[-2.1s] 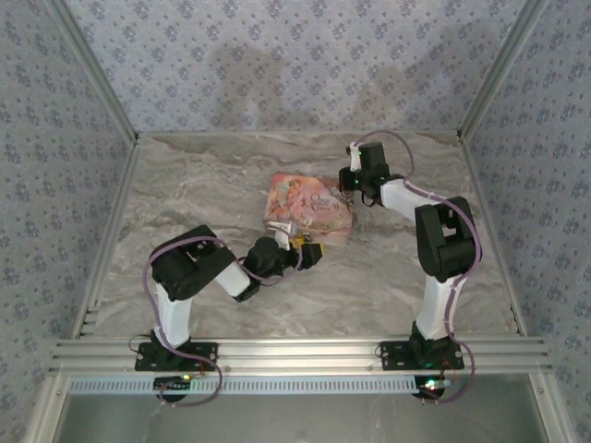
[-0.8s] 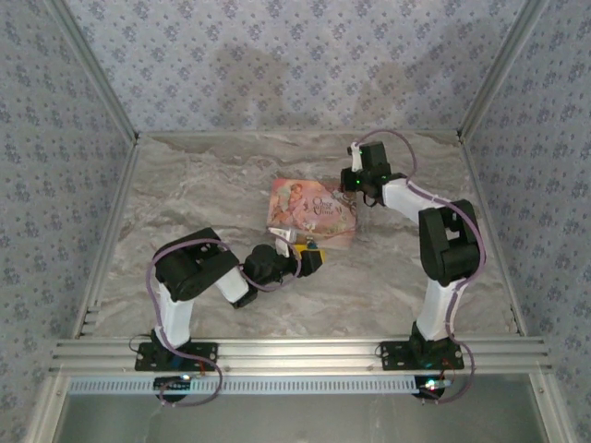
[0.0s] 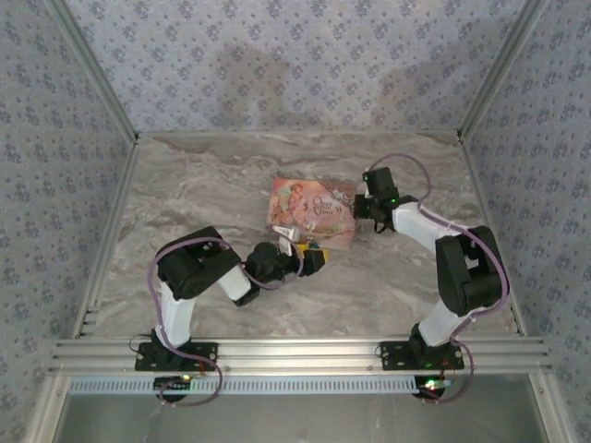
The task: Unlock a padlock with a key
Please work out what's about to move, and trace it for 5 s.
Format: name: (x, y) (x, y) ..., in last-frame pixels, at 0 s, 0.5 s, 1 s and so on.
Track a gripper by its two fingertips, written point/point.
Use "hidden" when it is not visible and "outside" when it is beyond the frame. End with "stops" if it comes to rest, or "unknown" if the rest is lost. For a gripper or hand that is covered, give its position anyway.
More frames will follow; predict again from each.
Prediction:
small blue padlock: (313, 244) (309, 245) (308, 244) (307, 243) (305, 243) (300, 243) (298, 243) (298, 242) (297, 241) (298, 239) (300, 236)
robot's left gripper: (314, 247)/(328, 250) (313, 247)/(325, 249) (309, 249)/(316, 250) (308, 248)/(314, 248) (312, 245)/(320, 246) (304, 249)/(311, 249) (301, 247)/(308, 247) (301, 248)/(306, 248) (298, 246)/(304, 245) (301, 245)/(304, 244) (303, 242)/(304, 242)
robot's right gripper: (363, 200)/(364, 200) (359, 205)/(359, 205) (358, 204)/(359, 204) (358, 203)/(359, 203) (354, 203)/(354, 203) (353, 204)/(354, 204) (353, 206)/(354, 206) (353, 206)/(354, 206) (353, 205)/(354, 205) (352, 205)/(353, 205) (358, 199)/(359, 199)

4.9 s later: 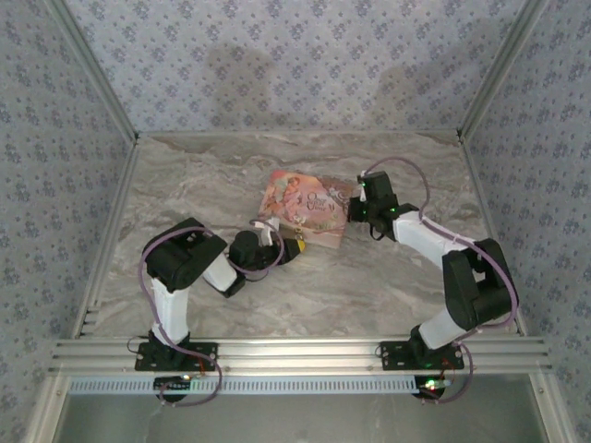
pink illustrated box: (307, 208) (311, 206) (312, 208) (313, 209) (317, 205) (319, 202) stops
small blue padlock: (299, 237) (302, 232) (305, 234) (308, 235) (315, 230) (319, 225) stops
small metal key: hidden hidden hidden (352, 220) (343, 239) (339, 246) (337, 243) (332, 238) (328, 235) stops
robot's left gripper: (303, 243)/(304, 242) (304, 238)/(305, 237) (308, 236)/(309, 235) (310, 241)/(311, 241) (319, 233)/(320, 232) (321, 230)/(322, 229) stops
robot's right gripper: (355, 201)/(356, 201) (369, 192)/(370, 192) (364, 208)/(364, 208) (357, 216)/(357, 216) (346, 243)/(346, 243) (343, 245)/(343, 246) (335, 246)/(335, 247) (334, 239)/(335, 240) (331, 237)/(331, 237) stops

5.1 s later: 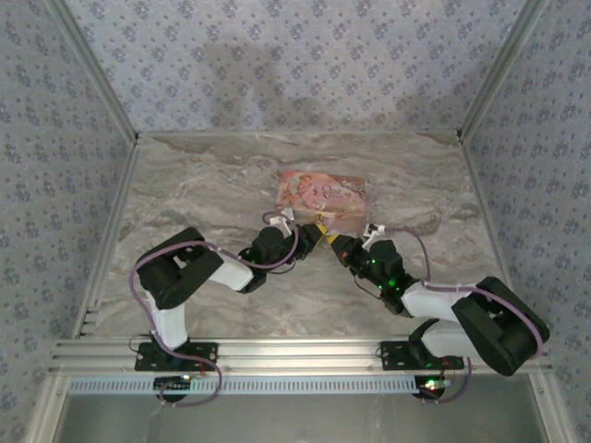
robot's right gripper: (330, 236)/(330, 236) (330, 234)/(330, 234) (330, 234)/(330, 234) (330, 234)/(330, 234) (330, 233)/(329, 233) (342, 232)/(342, 232) (339, 235)/(339, 236) (340, 234)/(340, 235) (341, 234)/(341, 234) (341, 233)/(341, 233) (335, 231)/(336, 231)

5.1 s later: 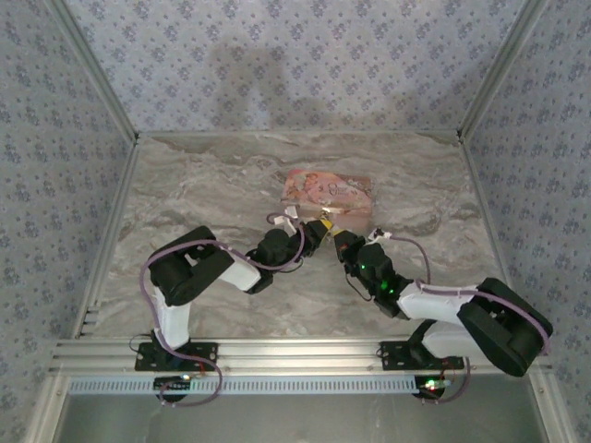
small metal key: (331, 231) (329, 230) (328, 228) (328, 227) (328, 226) (328, 226) (328, 226) (327, 227) (330, 237) (333, 242) (334, 242)
robot's right gripper: (335, 230)/(335, 231) (333, 228)/(333, 228) (331, 224)/(331, 225) (330, 225)/(330, 225) (331, 221)/(331, 222) (333, 220)/(333, 220) (329, 219)/(329, 220) (328, 218)/(328, 219) (341, 223)/(344, 229) (338, 238)/(340, 242) (335, 238)/(335, 240)

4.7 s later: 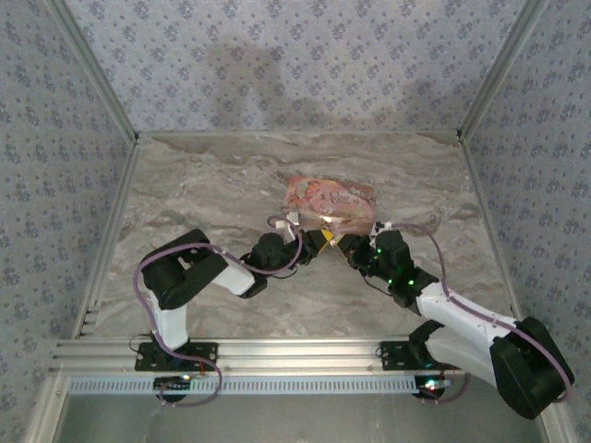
robot's right gripper: (336, 238)/(338, 241) (336, 237)/(336, 238) (338, 237)/(341, 242) (347, 242)/(356, 244) (333, 242)/(345, 239) (329, 240)/(340, 235) (328, 239)/(339, 234) (329, 237)/(340, 231) (328, 246)/(340, 239) (326, 243)/(336, 238) (330, 240)/(332, 239)

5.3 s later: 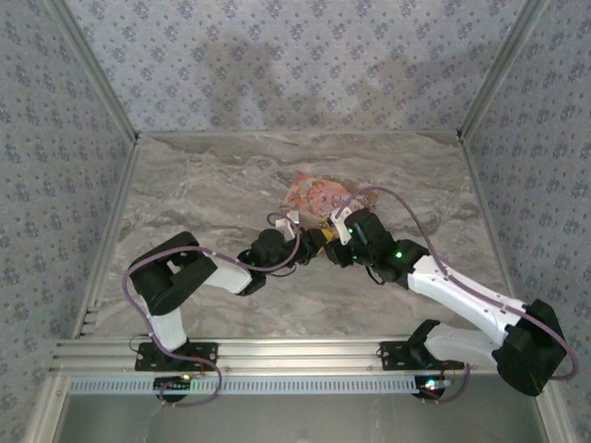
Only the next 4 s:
small blue padlock: (327, 233) (321, 241) (318, 248) (322, 245) (323, 243) (323, 243) (323, 243) hidden hidden
robot's left gripper: (331, 234)/(331, 234) (321, 251)/(322, 250) (312, 257)/(317, 254) (299, 252)/(309, 248) (268, 229)/(283, 223) (268, 219)/(283, 213) stops
robot's right gripper: (326, 242)/(336, 236) (333, 257)/(341, 254) (338, 249)/(343, 248) (348, 232)/(355, 232) (339, 236)/(352, 234) (325, 254)/(340, 251) (318, 252)/(333, 249) (321, 251)/(328, 250) (325, 251)/(325, 251)

